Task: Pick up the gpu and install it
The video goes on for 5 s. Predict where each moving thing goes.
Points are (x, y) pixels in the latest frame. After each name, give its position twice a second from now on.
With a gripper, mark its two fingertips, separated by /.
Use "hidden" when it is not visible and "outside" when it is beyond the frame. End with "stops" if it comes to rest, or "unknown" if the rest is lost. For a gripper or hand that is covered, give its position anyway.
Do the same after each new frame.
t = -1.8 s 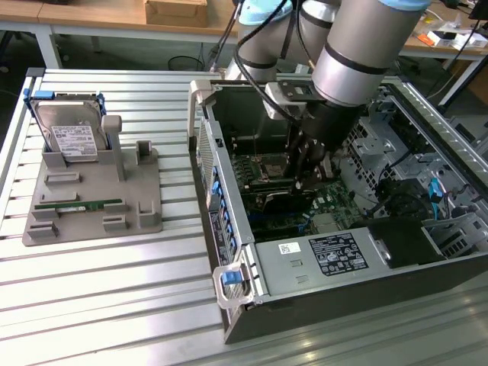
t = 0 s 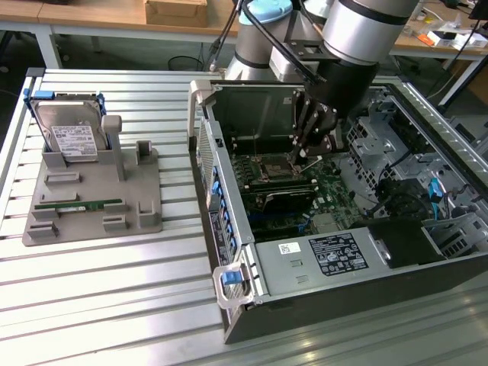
gripper: (268, 157)/(268, 158) (258, 163)/(258, 163) (244, 172)/(244, 172) (238, 175)/(238, 176) (235, 182)/(235, 182) (232, 185)/(233, 185) (230, 189)/(230, 189) (228, 191)/(228, 191) (239, 181)/(239, 181) (266, 175)/(266, 176) (300, 153)/(300, 153)

